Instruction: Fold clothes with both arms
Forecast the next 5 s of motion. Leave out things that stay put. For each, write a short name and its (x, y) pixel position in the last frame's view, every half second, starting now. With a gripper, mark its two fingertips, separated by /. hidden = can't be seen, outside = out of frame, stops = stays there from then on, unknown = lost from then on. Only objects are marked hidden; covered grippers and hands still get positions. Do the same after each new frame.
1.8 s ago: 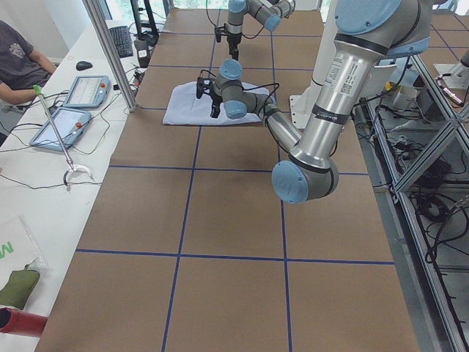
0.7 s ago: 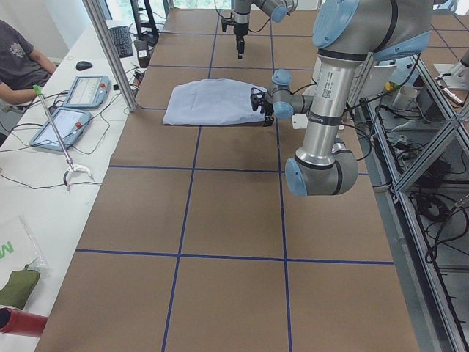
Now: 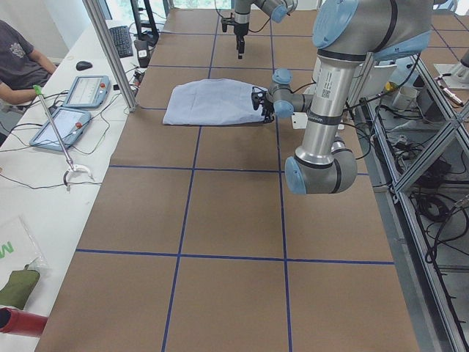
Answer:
robot's left gripper: (265, 123)/(263, 115) (264, 118)/(264, 116) (264, 111)/(264, 111) stops
robot's right gripper: (241, 60)/(239, 51) (241, 60)/(239, 51) (244, 65)/(244, 57) (255, 80)/(258, 71) (255, 87)/(261, 79) (256, 91)/(263, 83) (261, 93)/(267, 85) (262, 95)/(268, 86) stops

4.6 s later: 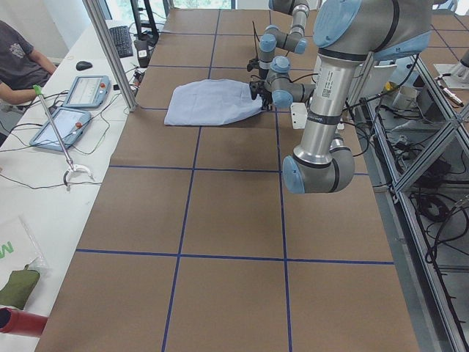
light blue shirt: (215, 103) (215, 103) (215, 103) (215, 103) (216, 103) (217, 103) (227, 103) (238, 103) (246, 104) (246, 105) (241, 107)
robot's left gripper: (263, 110)/(263, 109) (263, 110)/(263, 110) (263, 110)/(263, 110) (263, 110)/(263, 110) (262, 110)/(262, 110) (265, 108)/(265, 108) (273, 102)/(273, 102) (286, 100)/(286, 100) (296, 94)/(296, 94) (287, 91)/(287, 91) (266, 90)/(266, 90)
robot's right gripper: (262, 97)/(268, 88) (263, 97)/(268, 90) (263, 96)/(267, 91) (263, 95)/(265, 93) (262, 93)/(263, 93) (263, 89)/(263, 89) (271, 80)/(271, 79) (284, 71)/(284, 71) (290, 66)/(290, 66) (278, 64)/(278, 64) (257, 64)/(257, 64)

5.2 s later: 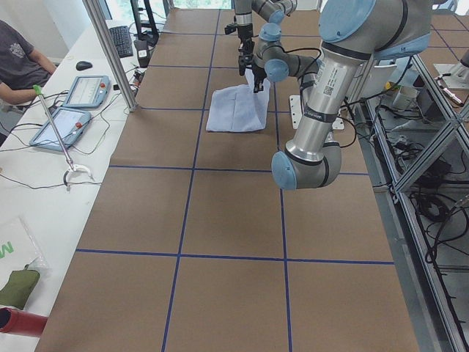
robot's left gripper: (257, 92)/(257, 92) (240, 100)/(240, 100) (232, 106)/(232, 105) (222, 112)/(222, 111) (218, 113)/(218, 112) (213, 118)/(213, 105) (210, 123)/(210, 108) stops
robot's right gripper: (250, 65)/(250, 65) (236, 71)/(236, 71) (230, 79)/(230, 79) (225, 86)/(225, 86) (222, 88)/(223, 88) (213, 85)/(219, 80) (229, 94)/(234, 86) (236, 108)/(238, 98) (224, 110)/(226, 100) (200, 104)/(203, 94) (191, 94)/(194, 84)

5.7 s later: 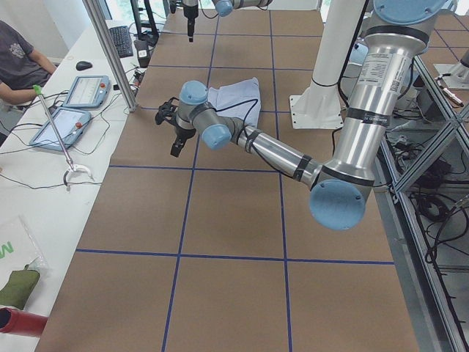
robot's left gripper: (179, 152)/(188, 136) (160, 190)/(174, 172) (160, 219)/(176, 199) (157, 223)/(172, 202) (166, 249)/(179, 226) (175, 250)/(185, 226) (184, 250)/(193, 225) (187, 254)/(196, 229) (189, 253)/(199, 228) (199, 256)/(206, 230) (205, 263)/(211, 237)
robot's right gripper: (191, 46)/(193, 37) (204, 19)/(203, 11) (215, 10)/(214, 2) (219, 6)/outside (228, 6)/outside (236, 8)/(238, 2) stops

